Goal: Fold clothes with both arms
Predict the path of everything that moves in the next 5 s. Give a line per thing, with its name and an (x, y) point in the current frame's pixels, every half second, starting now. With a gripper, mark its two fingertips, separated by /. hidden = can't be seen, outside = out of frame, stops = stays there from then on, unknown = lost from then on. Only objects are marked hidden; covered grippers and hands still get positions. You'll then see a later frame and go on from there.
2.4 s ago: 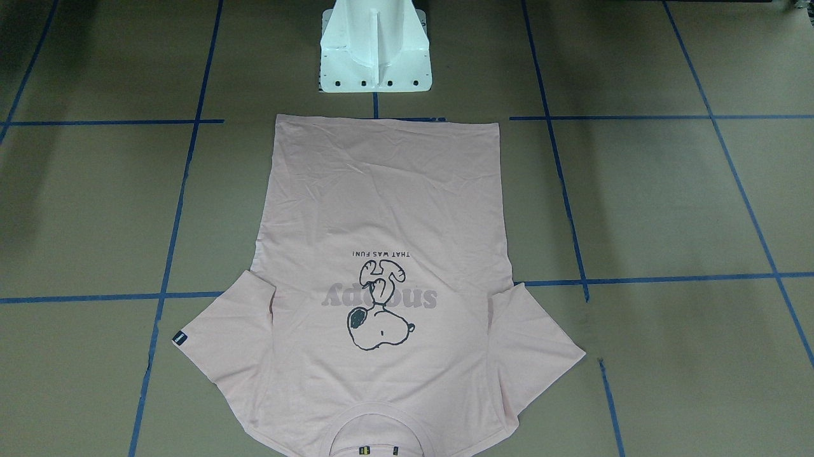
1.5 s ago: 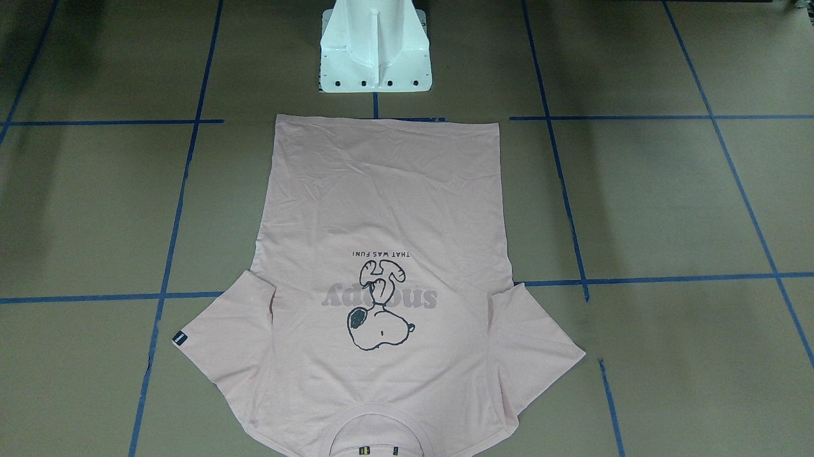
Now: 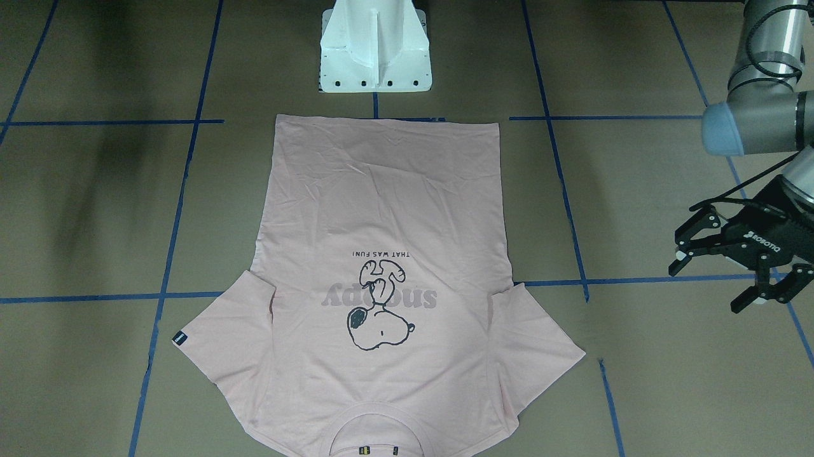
robot's left gripper: (733, 308)/(674, 274) (715, 308)/(658, 274) (714, 308)/(657, 273) (715, 308)/(657, 273) (717, 308)/(659, 274) (719, 307)/(661, 273) (719, 306)/(661, 272) (719, 305)/(661, 272) (721, 306)/(662, 273) (722, 309)/(664, 277) (676, 312)/(622, 290)
robot's right gripper: outside (140, 335)/(93, 333) (184, 345)/(147, 343) (196, 340)/(160, 339) (197, 340)/(167, 339) (191, 342)/(180, 342) (197, 344)/(196, 344) (235, 335)/(234, 335) (289, 331)/(287, 331) (327, 341)/(292, 334) (288, 346)/(230, 344)

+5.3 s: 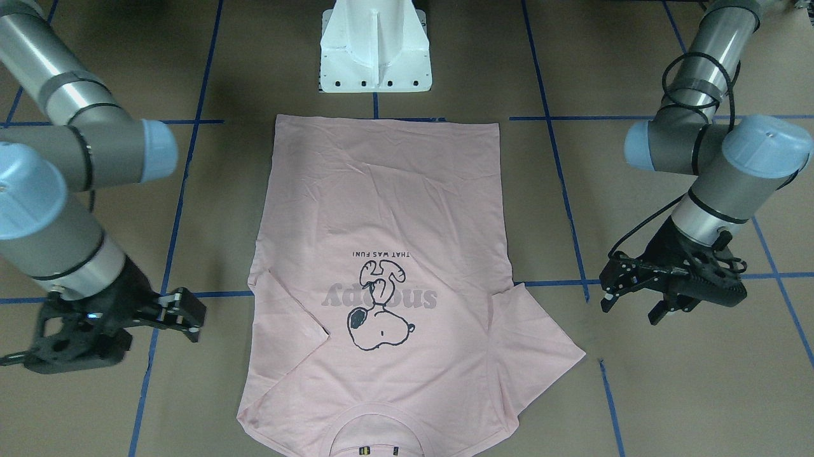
robot's left gripper: (649, 321)/(604, 308) (609, 337)/(580, 334) (594, 352)/(568, 350) (590, 355)/(567, 354) (578, 354)/(571, 353) (562, 347)/(562, 347) (509, 325)/(509, 325) (455, 330)/(454, 330) (460, 326)/(437, 323) (490, 276)/(439, 264) (508, 213)/(460, 200)
robot's right gripper: (198, 337)/(136, 345) (119, 315)/(54, 328) (110, 310)/(46, 322) (108, 310)/(43, 322) (108, 310)/(43, 322) (107, 310)/(43, 321) (106, 309)/(42, 320) (107, 309)/(43, 319) (118, 304)/(56, 313) (219, 238)/(168, 239) (263, 155)/(223, 150)

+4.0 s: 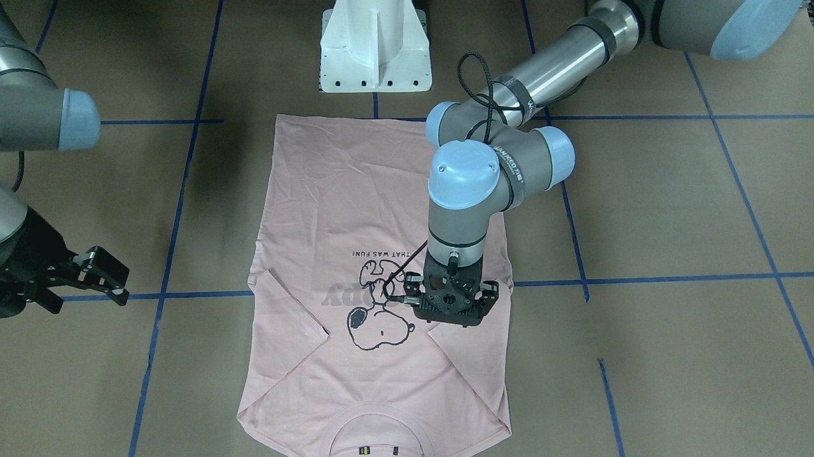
robot's left gripper: (461, 324)/(434, 320) (493, 271)/(442, 258) (508, 205)/(461, 193) (507, 149)/(469, 144) (507, 137)/(484, 137) (505, 131)/(485, 131) (503, 131)/(485, 131) (499, 129)/(485, 129) (495, 129)/(488, 129) (489, 126)/(489, 126) (486, 125)/(486, 125)
robot's right gripper: (124, 301)/(63, 309) (227, 229)/(177, 230) (266, 150)/(226, 145) (280, 118)/(253, 111) (283, 112)/(257, 103) (283, 112)/(256, 104) (282, 113)/(256, 105) (282, 113)/(256, 105) (282, 113)/(256, 105) (288, 113)/(265, 105) (293, 121)/(273, 112)

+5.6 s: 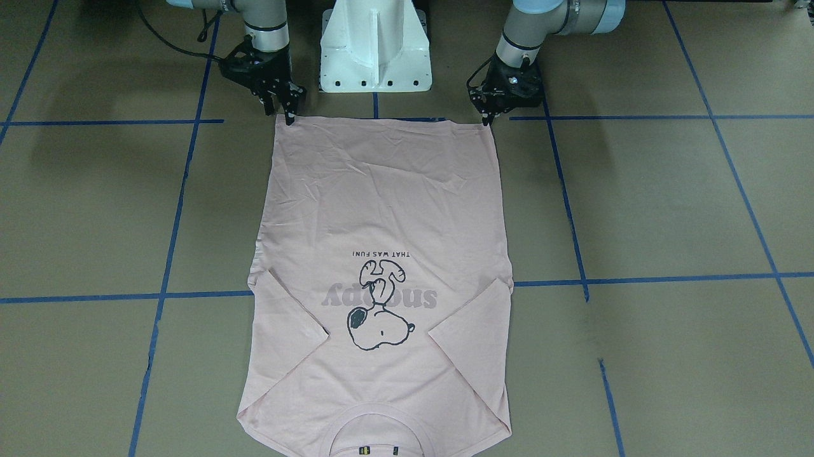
pink Snoopy T-shirt: (380, 294) (380, 294) (380, 294) (379, 272) (378, 243) (377, 225) (379, 239) (380, 253) (383, 265) stops
robot's left gripper: (486, 124)/(485, 124) (486, 124)/(485, 124) (486, 124)/(485, 124) (485, 123)/(484, 123) (475, 90)/(474, 90) (462, 11)/(462, 11) (475, 40)/(474, 39) (511, 140)/(510, 140) (532, 223)/(531, 223) (542, 301)/(535, 301) (576, 313)/(534, 308)
robot's right gripper: (290, 124)/(271, 115) (289, 126)/(270, 117) (288, 122)/(278, 117) (287, 118)/(286, 118) (276, 94)/(275, 94) (252, 23)/(251, 23) (246, 34)/(246, 34) (251, 149)/(250, 149) (238, 240)/(238, 240) (254, 335)/(252, 335) (278, 362)/(241, 350)

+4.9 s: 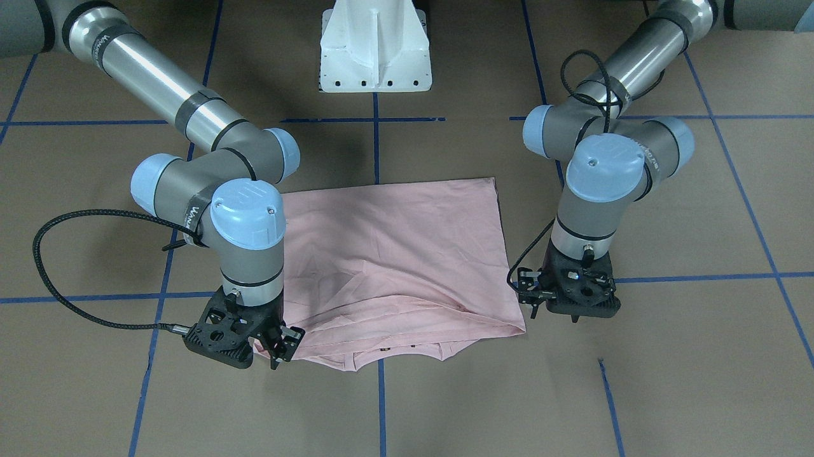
pink Snoopy T-shirt: (385, 270) (385, 270) (385, 270) (385, 270) (385, 270) (390, 273) (407, 281) (430, 294) (456, 310) (483, 327) (488, 330)
robot's left gripper: (567, 318)/(537, 315) (571, 268)/(520, 258) (528, 204)/(489, 199) (500, 186)/(475, 185) (494, 186)/(476, 185) (484, 184)/(483, 184) (507, 202)/(506, 202) (592, 284)/(591, 283) (622, 381)/(621, 380) (660, 409)/(642, 405) (719, 401)/(658, 380)
robot's right gripper: (272, 364)/(247, 355) (258, 328)/(204, 320) (243, 299)/(188, 293) (243, 296)/(188, 290) (242, 296)/(188, 290) (244, 296)/(190, 290) (276, 285)/(229, 287) (306, 266)/(255, 277) (315, 260)/(263, 272) (322, 257)/(271, 267) (373, 236)/(322, 245)

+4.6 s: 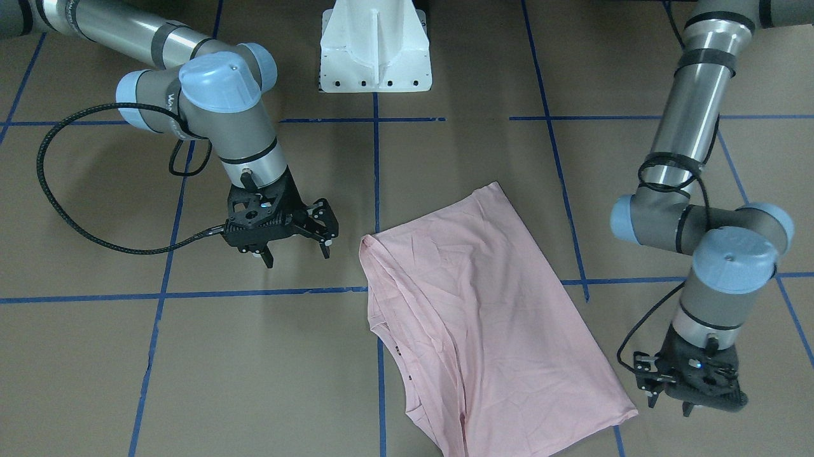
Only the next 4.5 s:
robot's left gripper: (677, 411)/(652, 404) (720, 398)/(658, 377) (725, 390)/(663, 370) (726, 389)/(664, 369) (726, 388)/(665, 369) (726, 389)/(665, 369) (727, 389)/(665, 369) (727, 388)/(665, 368) (727, 386)/(665, 367) (728, 377)/(667, 358)
robot's right gripper: (327, 256)/(275, 265) (386, 234)/(337, 243) (404, 237)/(369, 251) (388, 247)/(369, 258) (385, 247)/(371, 255) (379, 250)/(376, 252) (376, 248)/(375, 249) (343, 245)/(343, 245) (348, 242)/(329, 252) (371, 237)/(325, 241)

